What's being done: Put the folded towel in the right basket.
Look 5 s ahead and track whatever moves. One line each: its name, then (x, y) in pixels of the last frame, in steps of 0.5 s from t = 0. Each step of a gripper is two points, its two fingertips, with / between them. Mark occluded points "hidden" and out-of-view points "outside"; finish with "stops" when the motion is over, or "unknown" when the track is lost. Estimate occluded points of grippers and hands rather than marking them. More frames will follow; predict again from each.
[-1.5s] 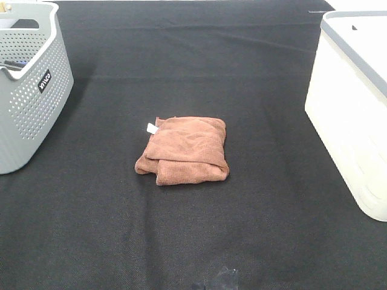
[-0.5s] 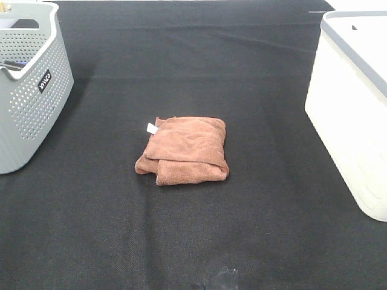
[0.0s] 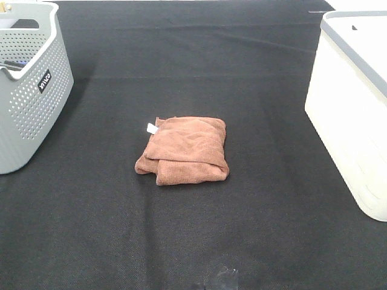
black robot gripper: outside outside outside outside outside outside outside (233, 69)/(289, 93) (214, 112)/(264, 129) (213, 136)/(259, 151) (211, 144)/(255, 159)

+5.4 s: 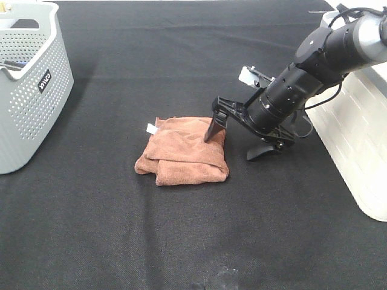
folded orange towel: (184, 151) (168, 156) (161, 156) (222, 71) (300, 4) (386, 65) hidden hidden hidden hidden hidden
black robot gripper: (206, 141)/(248, 159) (155, 143)/(193, 163) (164, 151)/(171, 159) outside outside outside outside outside (382, 20)/(386, 23) outside outside

